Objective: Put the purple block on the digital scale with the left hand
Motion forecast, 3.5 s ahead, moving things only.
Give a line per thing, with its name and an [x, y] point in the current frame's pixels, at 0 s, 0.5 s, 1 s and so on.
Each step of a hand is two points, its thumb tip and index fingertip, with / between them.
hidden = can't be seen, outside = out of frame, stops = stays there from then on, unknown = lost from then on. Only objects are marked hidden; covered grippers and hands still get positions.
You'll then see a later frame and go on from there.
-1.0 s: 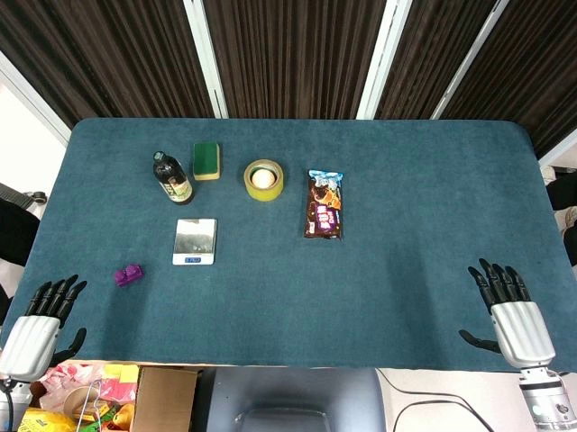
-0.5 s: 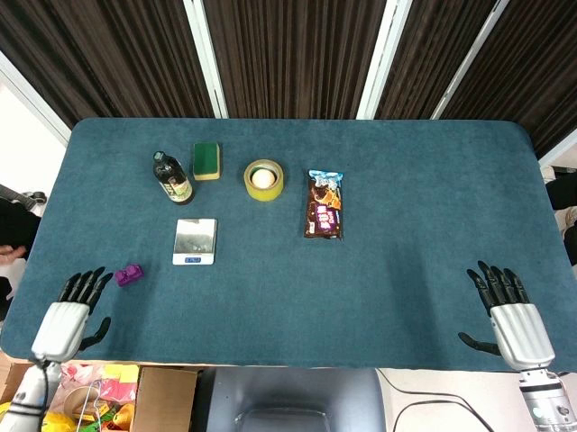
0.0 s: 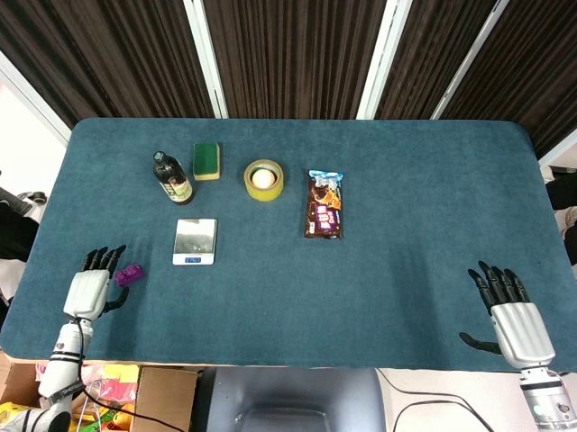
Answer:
purple block: [128, 274] [129, 274] [129, 274] [131, 265] [193, 234] [198, 234] stops
left robot hand: [126, 289]/[124, 247] [130, 284]/[130, 252] [130, 285]/[130, 258] [133, 275]/[131, 256] [195, 245]/[194, 224] [198, 242]/[198, 216] [195, 243]/[195, 207] [192, 245]/[190, 203]

